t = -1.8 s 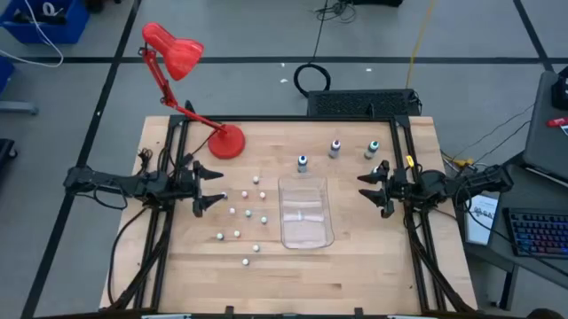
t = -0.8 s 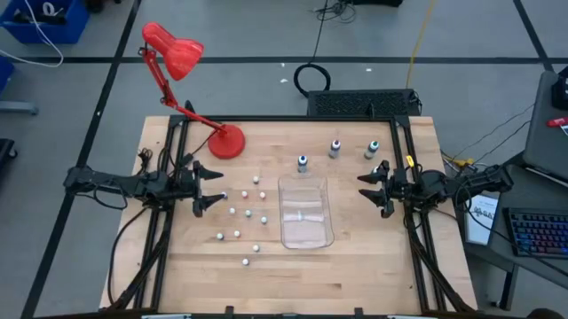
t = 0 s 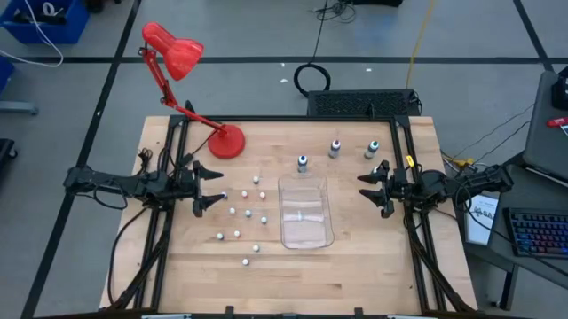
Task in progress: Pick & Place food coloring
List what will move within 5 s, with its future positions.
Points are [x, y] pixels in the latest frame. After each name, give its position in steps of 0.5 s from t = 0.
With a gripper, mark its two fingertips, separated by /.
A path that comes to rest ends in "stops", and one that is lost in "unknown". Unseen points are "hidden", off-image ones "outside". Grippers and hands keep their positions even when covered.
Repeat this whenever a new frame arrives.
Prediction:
robot's right gripper: [358, 188]/[357, 177] [358, 188]/[357, 177] [358, 189]/[357, 178] [358, 188]/[358, 177] [367, 174]/[368, 163] [374, 169]/[381, 158] [385, 166]/[395, 158] [375, 177]/[384, 170] [372, 176]/[380, 169] stops

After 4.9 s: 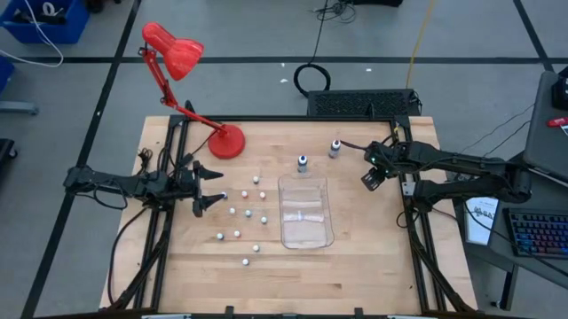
robot's right gripper: [373, 174]/[378, 170] [367, 170]/[371, 167] [332, 166]/[334, 160] [290, 190]/[290, 183] [287, 196]/[287, 190] [288, 195]/[288, 189] [296, 184]/[299, 167] [357, 144]/[367, 132] [369, 143]/[381, 135] [368, 150]/[379, 143] [367, 148]/[378, 141]

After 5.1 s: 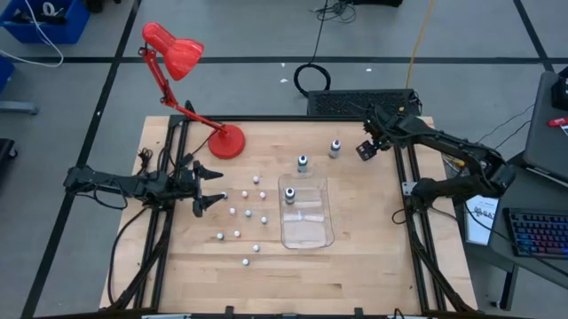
green food coloring bottle: hidden hidden hidden hidden [344, 148] [320, 161] hidden hidden hidden [302, 195] [302, 195]
robot's right gripper: [367, 148]/[378, 142] [364, 151]/[375, 144] [367, 150]/[378, 143] [369, 146]/[374, 143] [357, 144]/[361, 140] [323, 156]/[325, 149] [306, 188]/[307, 182] [301, 192]/[302, 187] [300, 194]/[302, 184] [298, 191]/[302, 177] [332, 141]/[340, 130]

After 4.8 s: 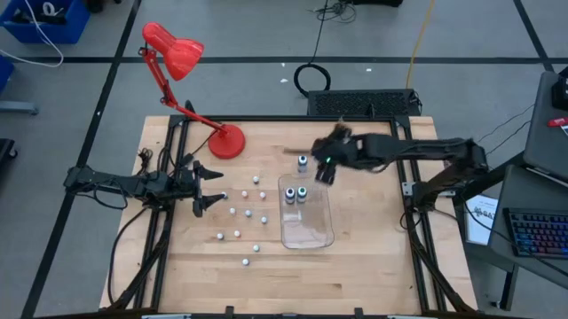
purple food coloring bottle: hidden [335, 149] hidden hidden hidden hidden hidden hidden [299, 191] [294, 200] [291, 206]
robot's right gripper: [319, 155]/[325, 142] [335, 137]/[343, 128] [335, 149]/[342, 140] [332, 149]/[340, 140] [330, 149]/[338, 140] [332, 146]/[338, 139] [332, 145]/[335, 141] [322, 150]/[324, 144] [298, 200]/[298, 192] [292, 210]/[291, 203] [288, 206]/[287, 200]

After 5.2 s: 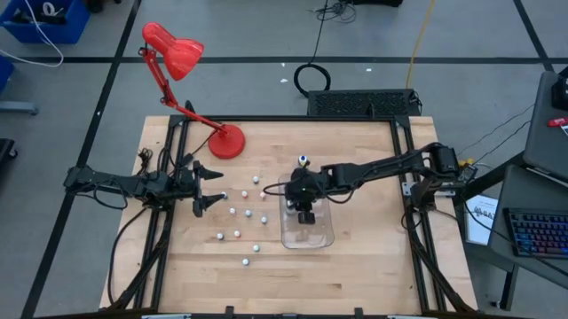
blue food coloring bottle: [302, 164] [302, 164] [302, 164] [302, 164] [302, 164] [302, 164] [307, 159] [319, 194] stops
robot's right gripper: [289, 206]/[288, 200] [287, 212]/[287, 200] [292, 193]/[292, 177] [313, 146]/[318, 134] [302, 163]/[305, 150] [299, 163]/[301, 152] [304, 153]/[305, 148] [318, 180]/[319, 174] [314, 192]/[315, 186] [313, 192]/[314, 184] [307, 188]/[310, 172]

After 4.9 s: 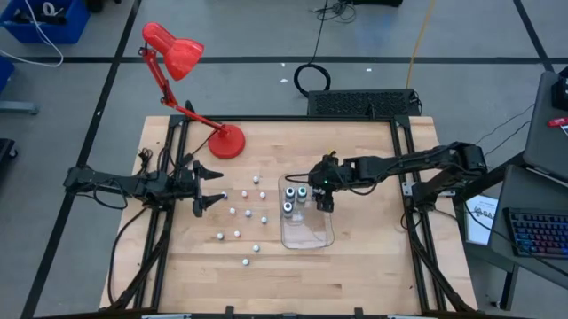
purple food coloring bottle: [288, 210] [288, 210] [288, 210] [288, 210] [293, 211] [308, 208] [319, 202] stops
robot's right gripper: [311, 193]/[314, 177] [295, 205]/[295, 188] [288, 214]/[286, 198] [287, 211]/[286, 200] [288, 212]/[287, 206] [311, 204]/[311, 198] [317, 202]/[317, 197] [316, 203]/[317, 198] [316, 208]/[319, 195] [335, 186]/[342, 172] [345, 182]/[349, 169]

